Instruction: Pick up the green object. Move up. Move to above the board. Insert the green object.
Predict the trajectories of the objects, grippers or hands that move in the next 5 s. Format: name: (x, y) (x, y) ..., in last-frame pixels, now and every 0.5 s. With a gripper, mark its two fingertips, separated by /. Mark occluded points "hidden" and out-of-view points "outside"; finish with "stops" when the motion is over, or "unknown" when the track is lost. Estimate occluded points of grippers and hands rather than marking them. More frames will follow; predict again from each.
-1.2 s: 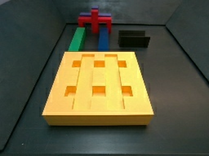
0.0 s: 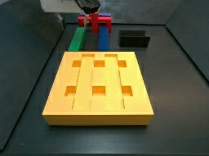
green rectangular bar: (77, 41) (77, 41) (75, 41) (73, 41) (72, 42) (73, 42) hidden hidden hidden hidden hidden
robot gripper: (63, 30)/(86, 31) (68, 36)/(88, 36) (71, 39)/(81, 41) (69, 40)/(79, 41) (68, 41)/(78, 42) (68, 41)/(78, 42) outside outside outside outside outside

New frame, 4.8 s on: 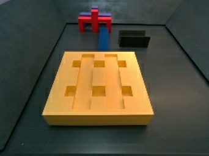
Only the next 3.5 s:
green rectangular bar: hidden hidden (80, 17) (81, 39) (86, 57) (85, 69) (84, 76) (83, 79)
robot gripper: outside outside (73, 10)/(97, 12) (73, 35)/(94, 36) (78, 52)/(97, 53) (78, 64)/(95, 65) (76, 71)/(93, 72) (76, 74)/(93, 75)

